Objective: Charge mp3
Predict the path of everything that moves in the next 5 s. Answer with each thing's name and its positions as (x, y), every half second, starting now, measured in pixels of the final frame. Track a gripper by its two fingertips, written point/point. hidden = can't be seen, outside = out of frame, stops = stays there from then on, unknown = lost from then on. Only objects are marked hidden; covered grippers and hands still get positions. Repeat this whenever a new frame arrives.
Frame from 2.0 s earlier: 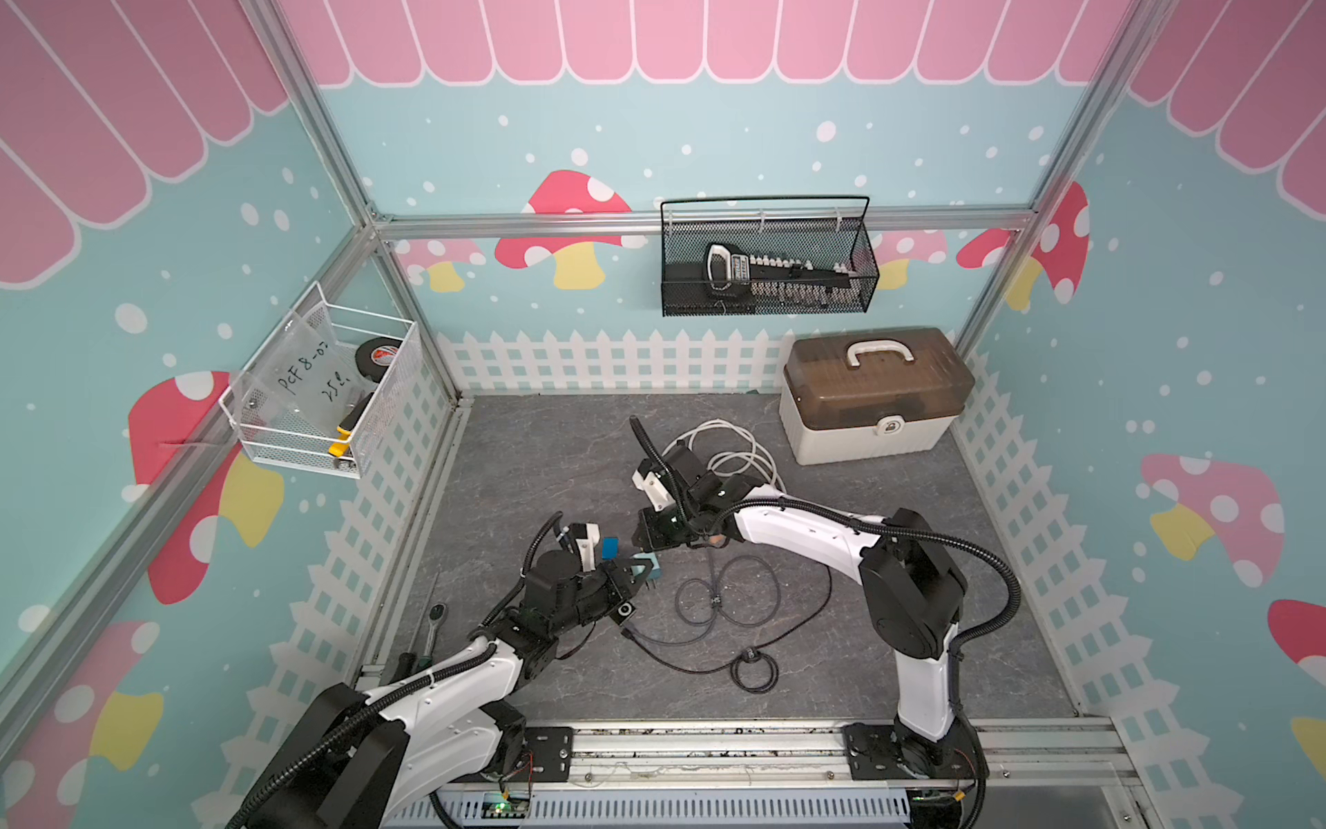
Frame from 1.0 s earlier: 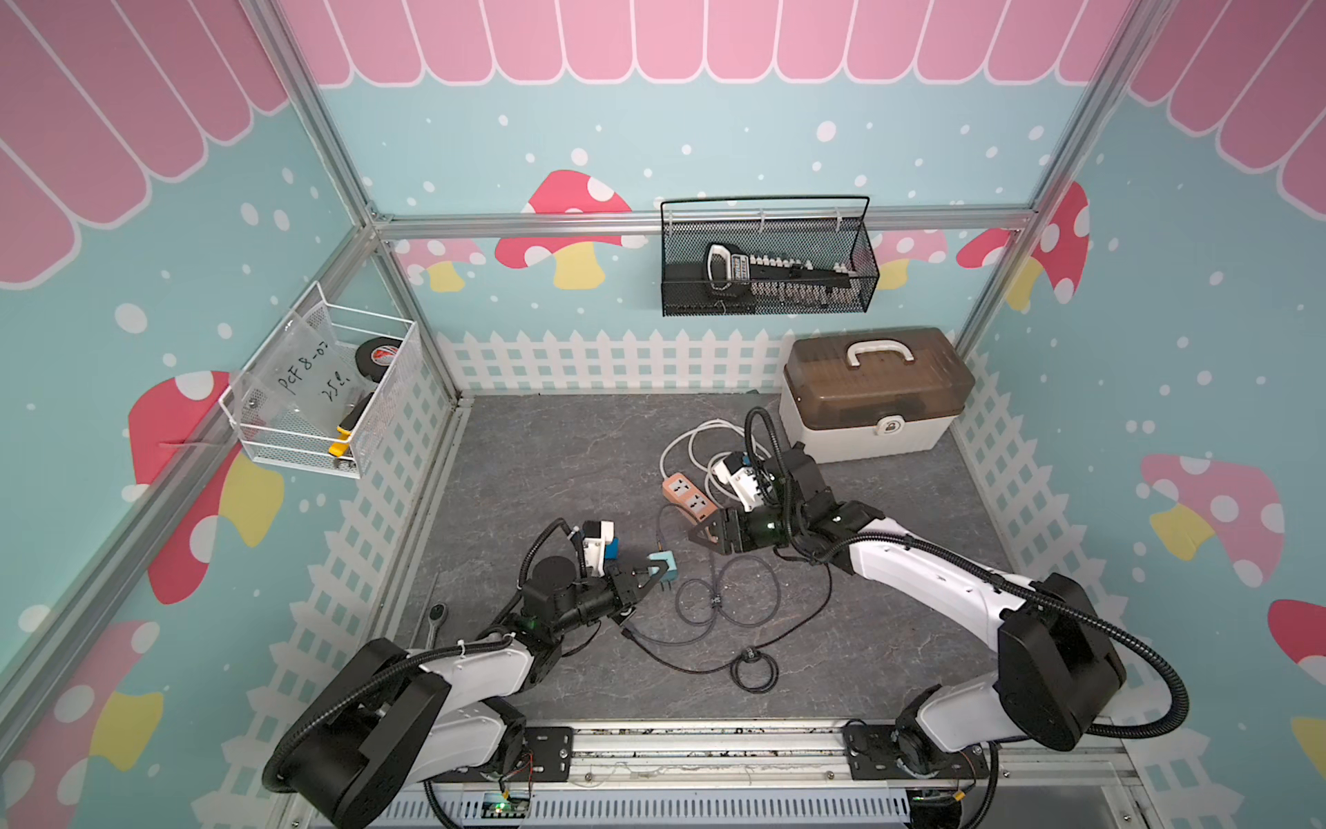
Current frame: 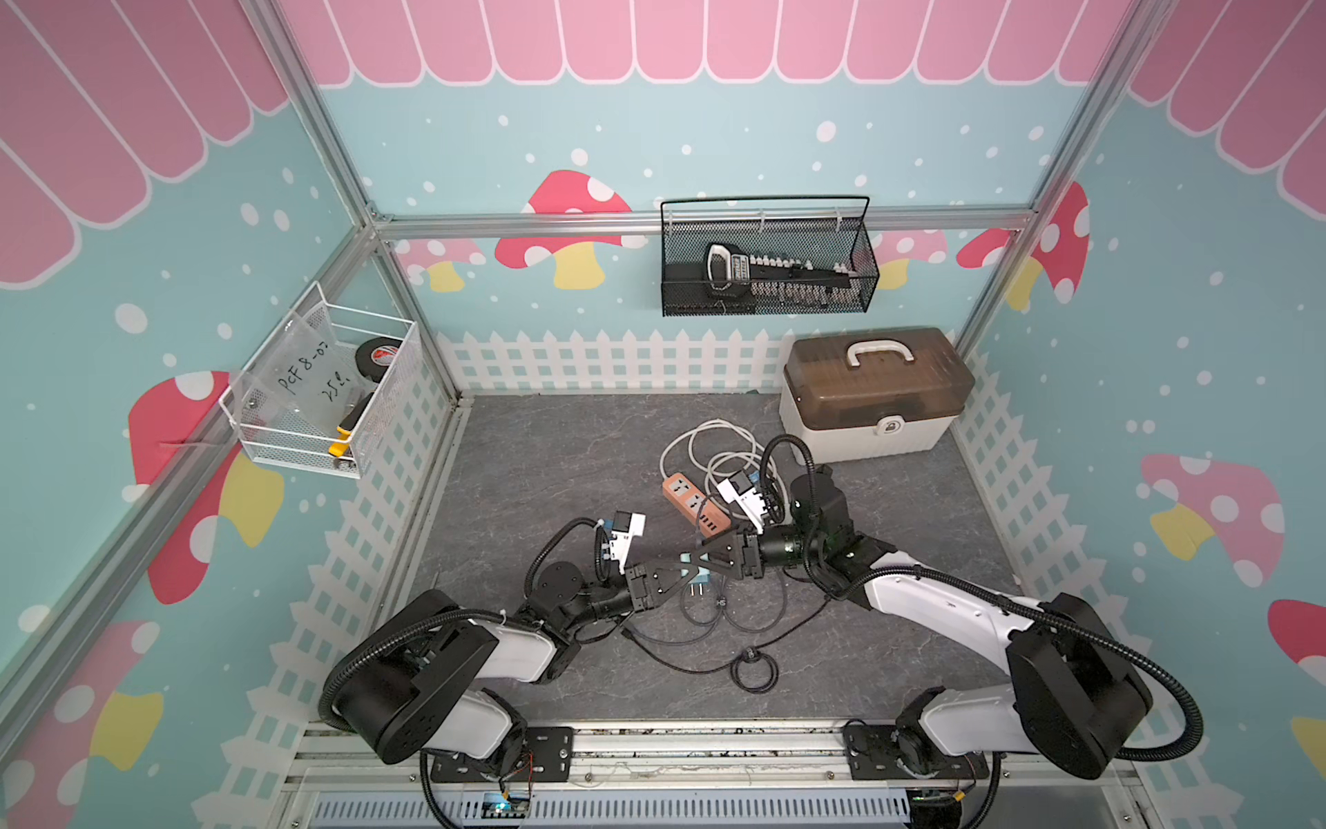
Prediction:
teal charger plug: (694, 570) (694, 568) (694, 568) (695, 568) (697, 565) (698, 560) (702, 555) (717, 547) (708, 519) (700, 491) (690, 470)
robot's left gripper: (696, 572)/(697, 572) (696, 572)/(697, 572) (697, 572)/(698, 572) (697, 571)/(698, 572) (698, 569)/(699, 570) (697, 565)/(697, 565) (695, 564)/(696, 563) (676, 549)/(678, 540) (644, 538)/(664, 521) (597, 561)/(631, 536) (590, 557)/(625, 533)
robot's right gripper: (691, 558)/(696, 551) (695, 556)/(697, 553) (693, 556)/(694, 553) (693, 561)/(693, 558) (695, 558)/(696, 556) (699, 553)/(701, 550) (703, 551)/(704, 548) (718, 541)/(723, 537) (728, 521)/(736, 518) (704, 483)/(712, 480) (686, 465)/(694, 461)

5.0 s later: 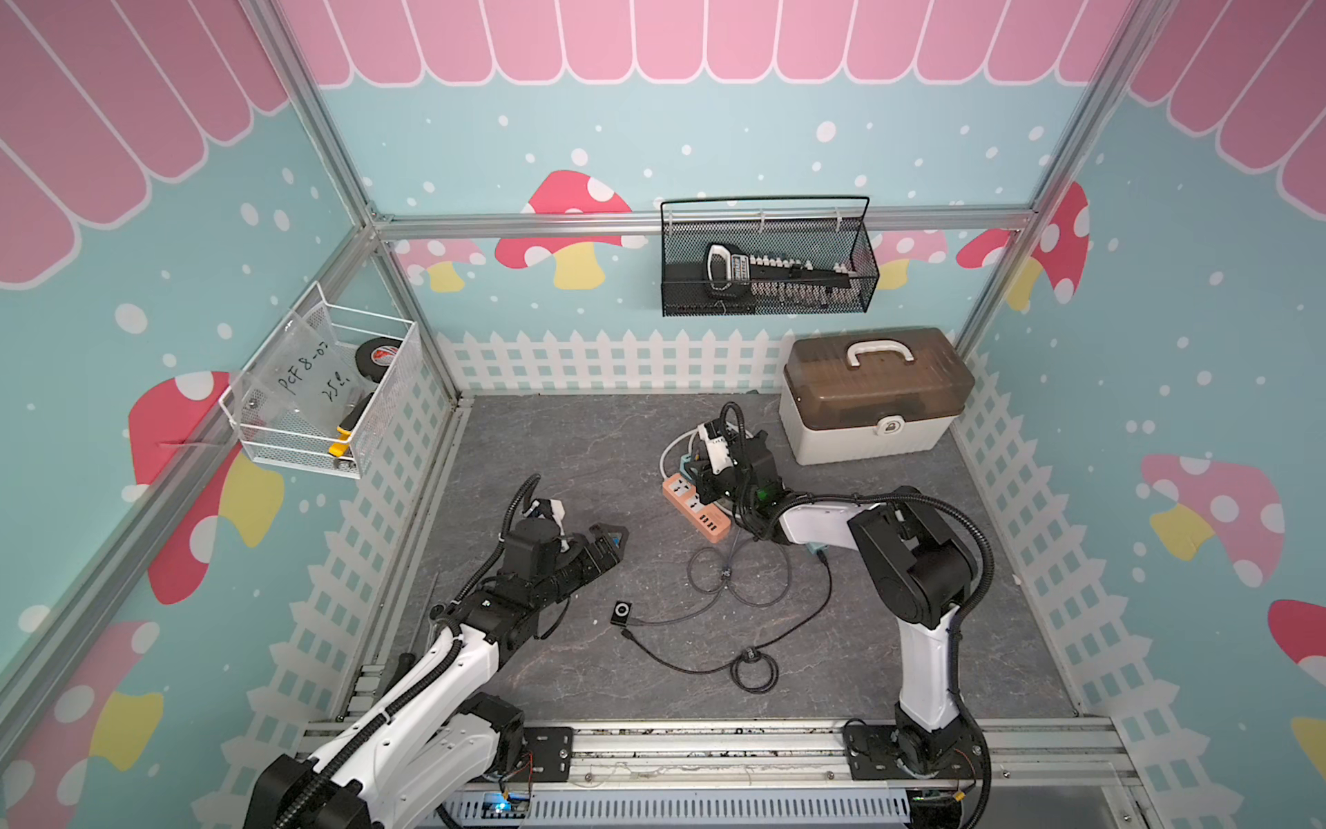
robot's left gripper: (590, 557)/(625, 533) (588, 556)/(623, 533) (587, 556)/(623, 533) (587, 557)/(622, 533) (586, 556)/(621, 533) (580, 566)/(617, 540) (573, 570)/(611, 540) (570, 577)/(606, 541) (566, 579)/(599, 536) (582, 584)/(615, 542) (594, 589)/(621, 549)
robot's right gripper: (686, 465)/(694, 461) (676, 463)/(684, 459) (678, 465)/(686, 462) (683, 478)/(691, 474) (679, 483)/(687, 479) (678, 485)/(687, 481) (675, 502)/(691, 493) (669, 500)/(693, 487) (685, 511)/(718, 491) (730, 531)/(779, 506) (735, 527)/(785, 505)

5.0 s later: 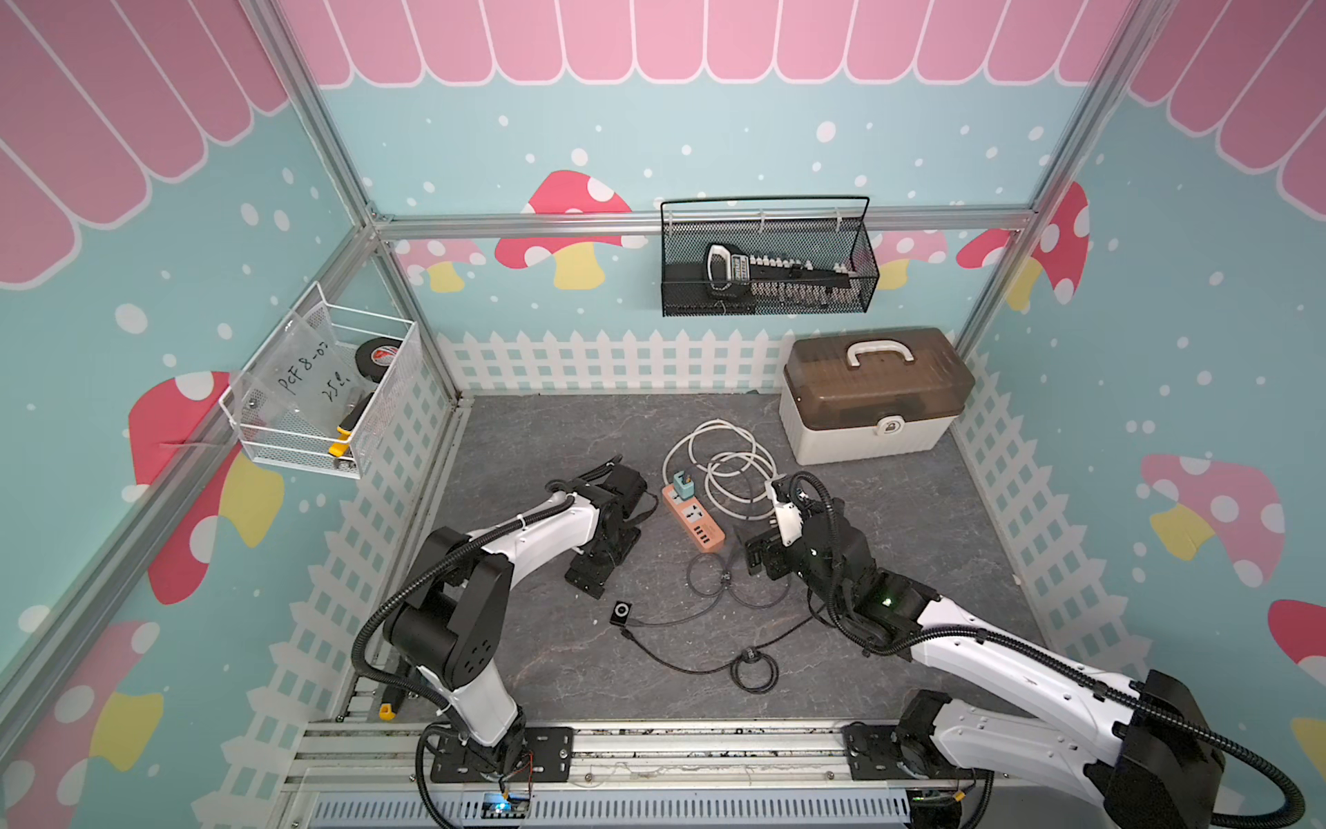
robot's left gripper: (594, 589)/(621, 549) (596, 585)/(617, 546) (598, 573)/(614, 534) (605, 565)/(619, 532) (609, 562)/(617, 542) (609, 561)/(617, 545) (611, 561)/(619, 546) (610, 561)/(619, 546) (604, 563)/(614, 548) stops
robot's right gripper: (735, 527)/(785, 505) (734, 529)/(780, 507) (730, 534)/(774, 511) (730, 535)/(772, 513) (729, 536)/(770, 514) (728, 538)/(768, 516) (699, 562)/(734, 534) (666, 605)/(689, 576) (644, 635)/(659, 611) (631, 646)/(643, 626) (627, 645)/(635, 631)

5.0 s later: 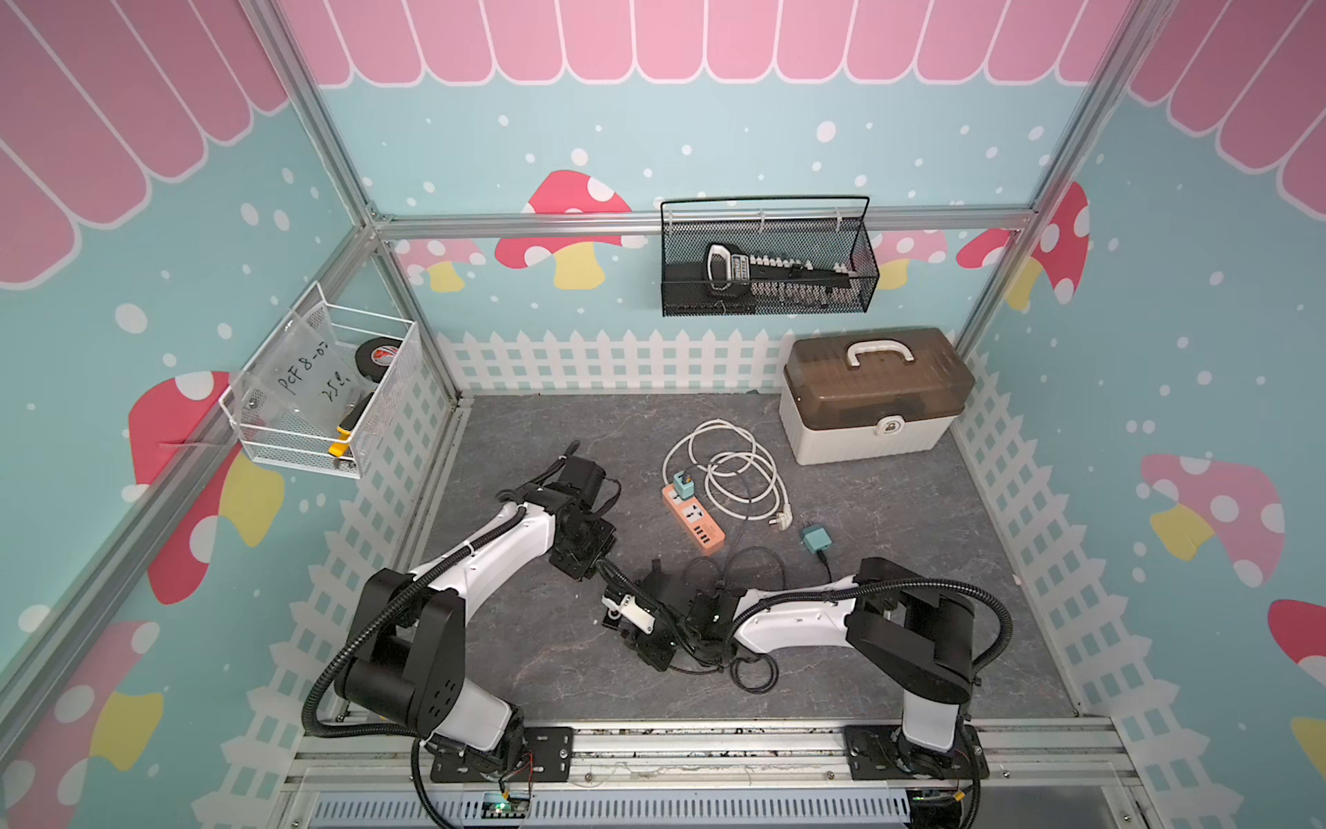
robot's left gripper: (596, 567)/(606, 552) (594, 570)/(604, 555) (593, 571)/(603, 555) (594, 571)/(604, 555) (594, 570)/(604, 554) (593, 569)/(603, 554) (594, 569)/(604, 553) (593, 571)/(602, 556) (592, 572)/(601, 557) (600, 565)/(608, 549) (619, 553)/(625, 538)
robot's right gripper: (627, 645)/(635, 631) (626, 650)/(633, 635) (626, 655)/(633, 642) (624, 650)/(629, 640) (624, 643)/(625, 642) (631, 656)/(635, 648) (624, 662)/(632, 644) (620, 657)/(625, 646) (623, 653)/(624, 651) (630, 635)/(631, 634) (658, 598)/(658, 597)

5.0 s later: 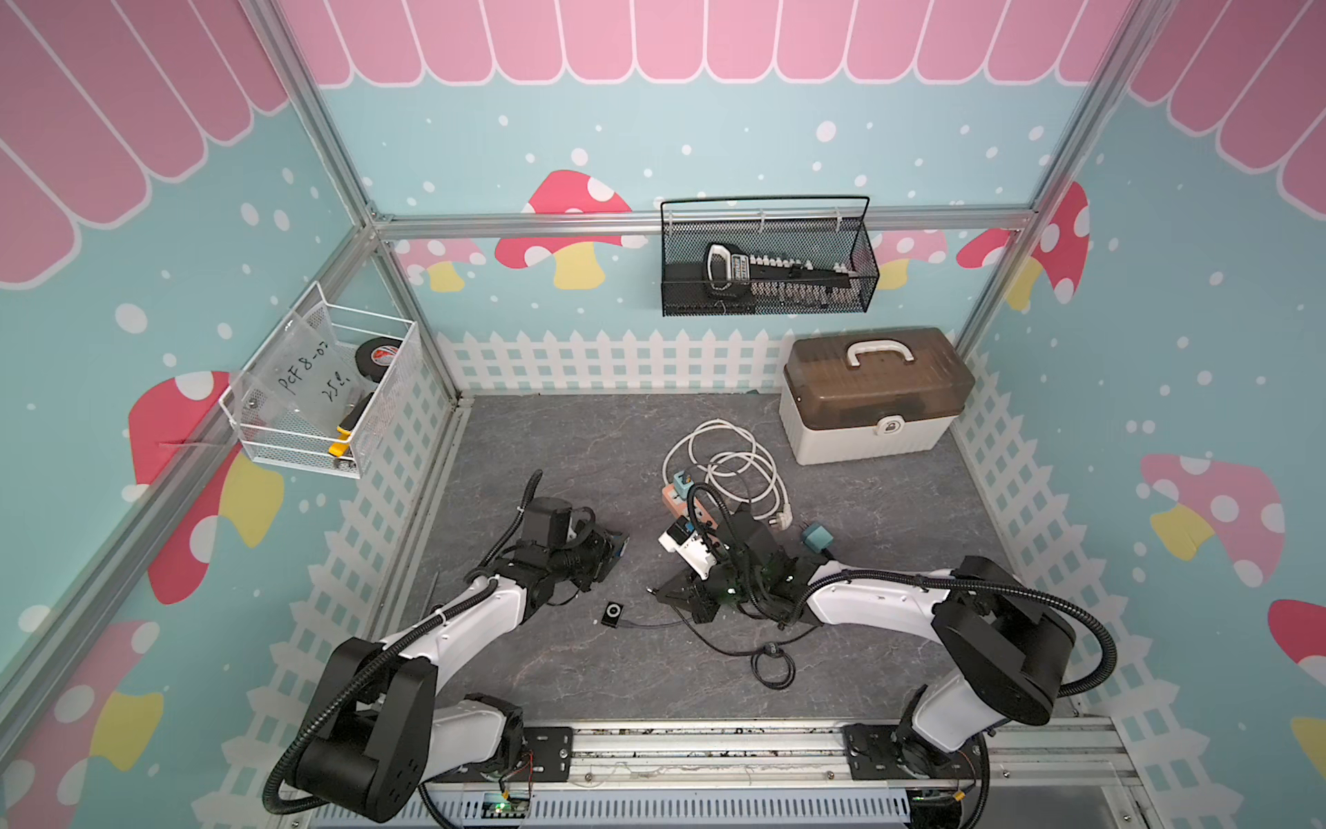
blue mp3 player: hidden (629, 541) (633, 533) (637, 528) (642, 529) stops
black usb cable: (758, 634) (755, 626) (751, 621) (747, 618) (746, 616) stops
robot's left gripper: (620, 552)/(626, 538) (644, 543)/(649, 531) (642, 544)/(647, 536) (646, 537)/(650, 532) (653, 539)/(655, 535) stops
robot's right gripper: (658, 597)/(658, 596) (664, 575)/(664, 574) (669, 560)/(669, 560) (669, 560)/(669, 560) (670, 559)/(670, 559) (673, 553)/(673, 553) (673, 553)/(673, 552) stops

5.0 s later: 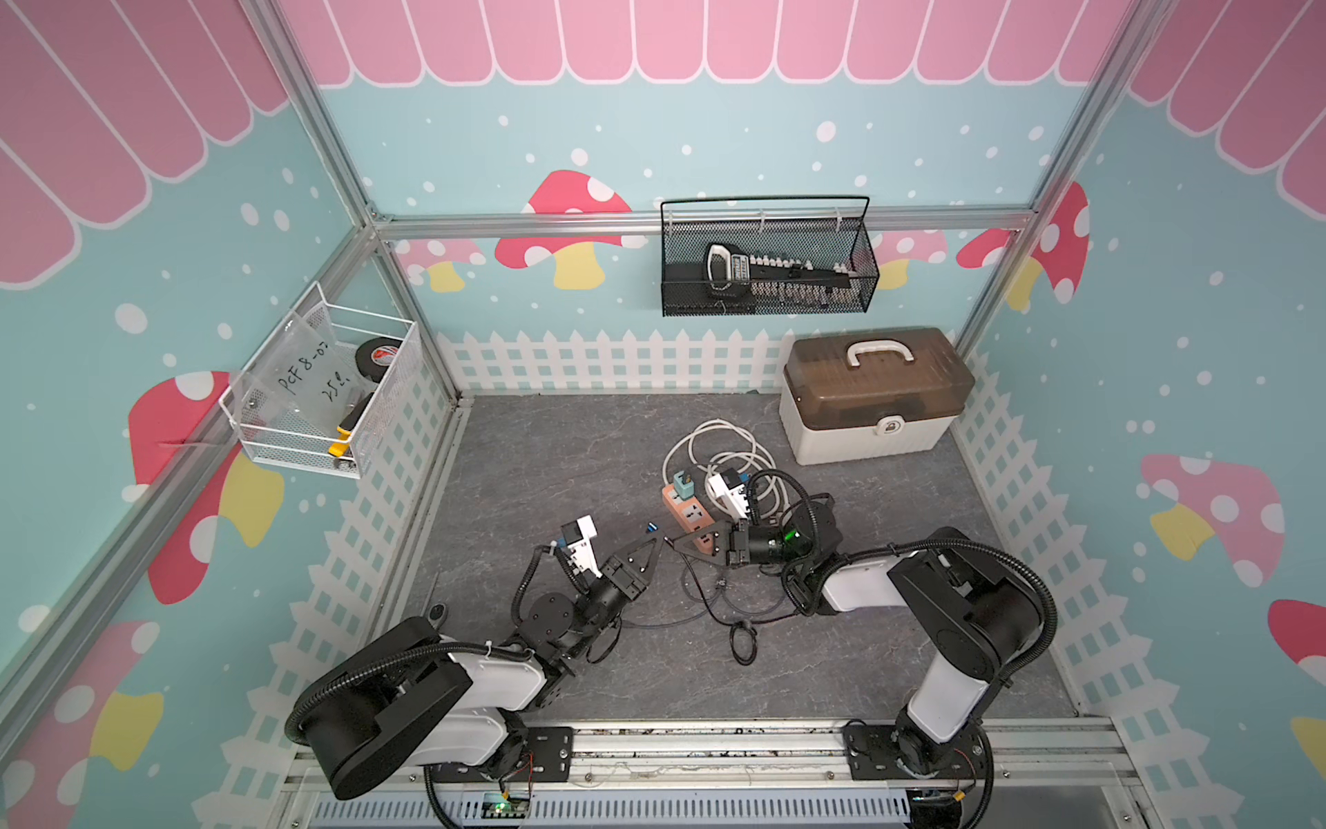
blue mp3 player: (653, 528) (655, 527) (657, 526) (643, 525) (629, 523) (615, 517) (602, 491) (589, 465) stops
black usb cable: (742, 609) (741, 609) (740, 609) (737, 596) (735, 583) (734, 574) (734, 585) (735, 597) stops
robot's left gripper: (662, 540)/(665, 537) (663, 538)/(666, 535) (667, 539)/(670, 537) (671, 539)/(675, 536) (674, 540)/(678, 538) (717, 593)/(717, 593) (691, 541)/(693, 539) (607, 501)/(615, 493) (580, 454)/(605, 435) (558, 444)/(587, 439) (568, 464)/(595, 462)
robot's right gripper: (675, 543)/(675, 543) (675, 542)/(674, 542) (678, 542)/(678, 542) (679, 543)/(679, 543) (685, 540)/(685, 540) (686, 497)/(686, 497) (704, 512)/(704, 512) (704, 535)/(704, 535) stops

